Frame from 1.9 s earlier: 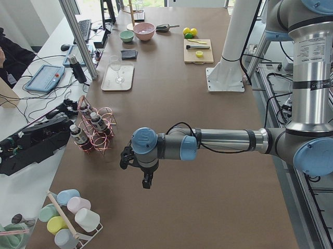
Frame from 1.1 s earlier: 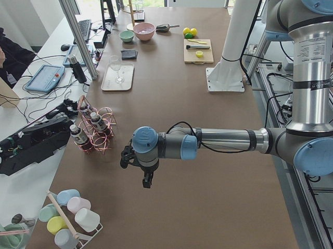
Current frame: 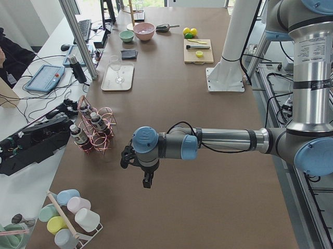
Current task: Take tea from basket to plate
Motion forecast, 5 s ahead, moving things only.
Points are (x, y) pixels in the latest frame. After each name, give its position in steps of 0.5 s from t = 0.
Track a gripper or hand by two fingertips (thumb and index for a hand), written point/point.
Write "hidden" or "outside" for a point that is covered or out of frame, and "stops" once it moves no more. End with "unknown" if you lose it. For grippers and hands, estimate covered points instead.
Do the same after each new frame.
hand on the right: outside outside (9, 53)/(8, 58) (8, 53)/(7, 58) (7, 52)/(6, 57) (7, 52)/(8, 55) (12, 50)/(19, 51) (21, 43)/(27, 46) (30, 36)/(33, 40) (24, 35)/(29, 37) (19, 34)/(24, 34)
robot's left gripper: (150, 184)/(154, 165) (150, 184)/(154, 165) (150, 184)/(154, 165) (150, 184)/(154, 165) (149, 184)/(153, 165) (149, 183)/(153, 165) (148, 184)/(153, 166) (148, 184)/(153, 166) (148, 183)/(152, 165) (134, 171)/(144, 154) (111, 143)/(128, 134)

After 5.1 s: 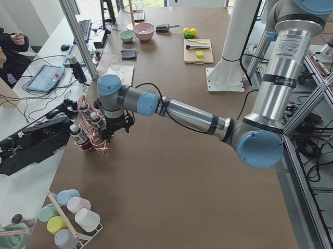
copper wire basket: (97, 128) (97, 128) (97, 128) (97, 128) (97, 128) (97, 128) (97, 128) (98, 125) (105, 116) (122, 101) (138, 94)
tea bottle: (87, 112) (87, 112) (87, 112) (87, 112) (87, 112) (87, 112) (87, 112) (89, 108) (95, 100) (112, 87) (127, 81)
tea bottle: (81, 138) (81, 138) (81, 138) (81, 138) (81, 138) (81, 138) (81, 138) (84, 135) (91, 127) (109, 113) (126, 105)
tea bottle: (100, 125) (100, 125) (100, 125) (100, 125) (100, 125) (100, 125) (100, 125) (103, 121) (110, 113) (128, 98) (142, 91)
hand on the right: (19, 34)/(23, 34) (12, 41)/(17, 43) (5, 47)/(11, 53) (4, 50)/(10, 56) (4, 51)/(9, 56) (4, 51)/(9, 56) (4, 51)/(9, 56) (3, 49)/(9, 55) (2, 48)/(9, 55) stops
robot's left gripper: (108, 139)/(125, 131) (92, 108)/(112, 106) (79, 100)/(99, 102) (73, 102)/(92, 104) (73, 103)/(92, 105) (75, 101)/(93, 103) (77, 103)/(89, 104) (80, 101)/(85, 102) (84, 89)/(89, 90) (101, 73)/(106, 74) (119, 67)/(124, 68)

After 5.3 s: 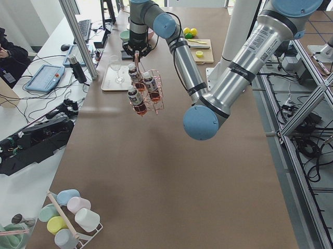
copper wire basket: (147, 89) (159, 71) (166, 64) (171, 62) (173, 63) stops
tea bottle: (136, 77) (149, 59) (157, 52) (162, 52) (165, 53) stops
tea bottle: (137, 100) (151, 80) (159, 72) (164, 71) (167, 71) stops
tea bottle: (152, 87) (164, 69) (171, 62) (175, 62) (178, 62) stops
hand on the right: (2, 49)/(7, 53) (2, 52)/(6, 55) (4, 58)/(7, 62) (8, 65)/(10, 71) outside outside outside outside outside outside outside
robot's left gripper: (133, 62)/(138, 63) (154, 44)/(158, 44) (164, 37)/(168, 37) (169, 38)/(172, 38) (171, 40)/(174, 40) (170, 41)/(174, 41) (170, 42)/(173, 41) stops
robot's right gripper: (178, 2)/outside (177, 2)/outside (174, 5)/(174, 2) (171, 11)/(172, 8) (164, 16)/(167, 14) (160, 29)/(165, 26) (160, 41)/(166, 37) (162, 46)/(167, 42) (163, 50)/(167, 46) stops

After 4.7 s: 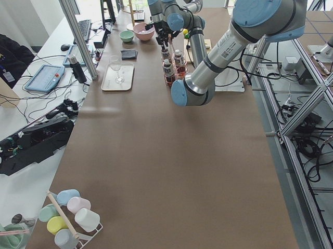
copper wire basket: (174, 64) (174, 65) (174, 65) (174, 65) (174, 65) (172, 63) (171, 62) (169, 62) (162, 71) (155, 79) (140, 95)
tea bottle: (165, 56) (165, 55) (164, 55) (157, 48) (149, 41) (134, 47) (124, 53) (120, 58) stops
tea bottle: (169, 72) (169, 72) (169, 73) (169, 72) (169, 72) (166, 71) (163, 71) (160, 71) (153, 82) (146, 92) (130, 108)
tea bottle: (180, 62) (179, 62) (179, 62) (179, 62) (180, 62) (178, 61) (176, 61) (173, 61) (166, 69) (160, 78) (146, 93)
robot's left gripper: (168, 42)/(171, 42) (168, 42)/(171, 42) (168, 43)/(171, 43) (168, 43)/(171, 43) (168, 43)/(171, 43) (167, 41)/(171, 41) (168, 39)/(171, 39) (160, 37)/(163, 38) (152, 44)/(156, 44) (141, 57)/(146, 57) (129, 80)/(133, 80)
robot's right gripper: (164, 50)/(166, 48) (163, 49)/(165, 47) (163, 48)/(165, 46) (157, 36)/(160, 35) (147, 30)/(150, 28) (130, 35)/(133, 34) (120, 44)/(122, 42) (118, 49)/(120, 47) (119, 51)/(120, 48) (119, 47)/(122, 41) (135, 32)/(135, 27)

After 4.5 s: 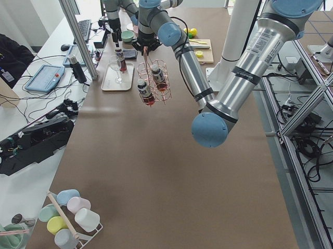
copper wire basket: (155, 80) (140, 96) (125, 112) (115, 119) (107, 118) (100, 118) (100, 119) stops
tea bottle: (146, 92) (129, 109) (113, 125) (102, 131) (93, 130) (85, 129) stops
tea bottle: (159, 78) (145, 94) (131, 110) (120, 116) (113, 116) (105, 116) stops
hand on the right: outside outside (3, 48)/(7, 51) (3, 47)/(7, 51) (3, 47)/(8, 51) (4, 47)/(9, 50) (9, 53)/(14, 57) (15, 60)/(20, 64) (21, 67)/(25, 72) stops
robot's left gripper: (141, 58)/(145, 58) (128, 81)/(133, 82) (112, 94)/(117, 95) (97, 89)/(101, 90) (83, 92)/(88, 93) (80, 95)/(85, 96) (82, 94)/(86, 95) (83, 95)/(88, 96) (85, 97)/(89, 98) (84, 97)/(88, 99) (81, 95)/(91, 98)
robot's right gripper: (120, 46)/(122, 41) (136, 31)/(136, 26) (157, 14)/(156, 9) (169, 5)/(169, 1) (172, 4)/outside stops

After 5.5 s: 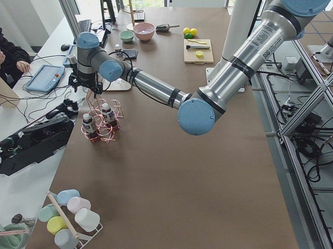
robot's left gripper: (77, 92)/(95, 98) (76, 87)/(95, 92) (76, 89)/(93, 86) (69, 100)/(84, 92) (74, 127)/(87, 113) (107, 157)/(110, 136) (128, 174)/(130, 154) (134, 180)/(137, 161) (135, 180)/(138, 160) (136, 182)/(138, 162) (137, 185)/(139, 165)

